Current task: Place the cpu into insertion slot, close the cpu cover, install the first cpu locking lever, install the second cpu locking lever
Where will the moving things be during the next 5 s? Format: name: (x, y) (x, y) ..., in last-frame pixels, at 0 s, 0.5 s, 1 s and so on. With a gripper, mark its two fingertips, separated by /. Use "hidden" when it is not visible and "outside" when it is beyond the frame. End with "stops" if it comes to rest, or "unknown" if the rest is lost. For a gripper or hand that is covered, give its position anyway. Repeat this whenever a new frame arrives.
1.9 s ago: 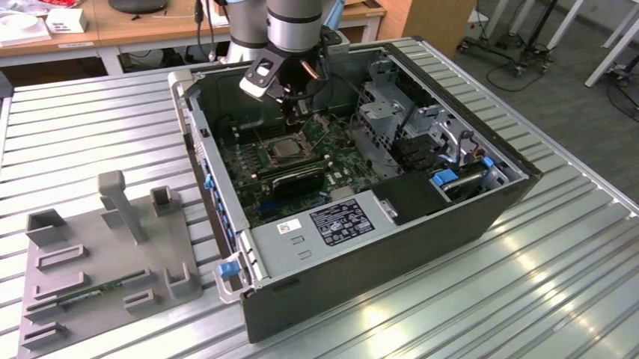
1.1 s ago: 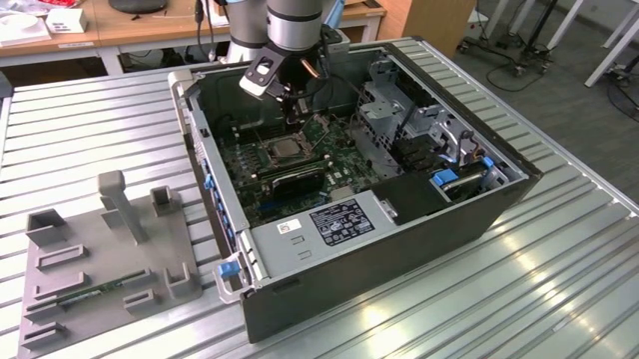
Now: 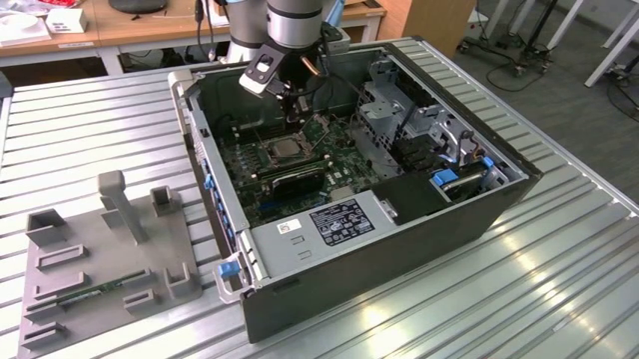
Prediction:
gripper: (292, 131)/(291, 131) (292, 130)/(292, 129) (292, 129)/(292, 129) (292, 129)/(292, 129) (293, 129)/(293, 129) (296, 128)/(296, 128) (300, 127)/(300, 127) (304, 126)/(303, 126) (308, 125)/(308, 125) (313, 124)/(312, 124) (317, 123)/(317, 123)

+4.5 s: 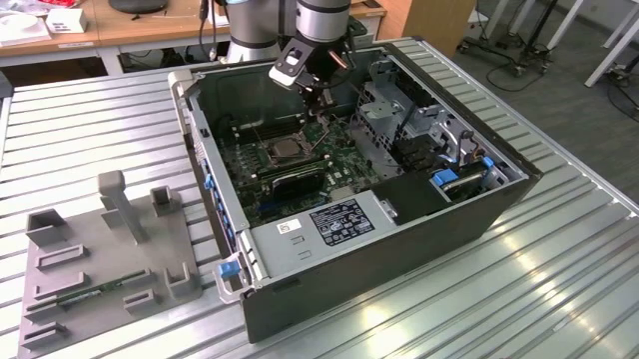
gripper: (313, 124)/(312, 124) (317, 123)/(317, 123) (321, 122)/(321, 122) (325, 121)/(325, 121) (329, 120)/(329, 120) (332, 119)/(332, 119) (334, 119)/(333, 119) (334, 119)/(334, 119) (336, 118)/(336, 118) stops

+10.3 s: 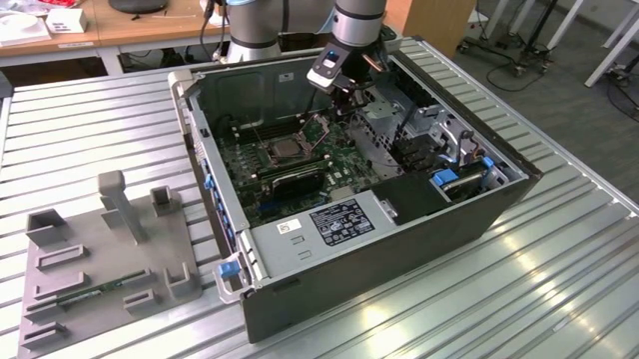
metal CPU socket cover: (316, 131) (316, 131) (316, 131) (316, 131) (314, 130) (313, 129) (310, 129) (302, 134) (287, 149) stops
gripper: (338, 123)/(338, 122) (337, 123)/(336, 123) (336, 124)/(336, 123) (336, 124)/(336, 123) (333, 125)/(333, 124) (329, 126)/(329, 126) (324, 128)/(324, 128) (317, 130)/(317, 130) (304, 134)/(304, 133) stops

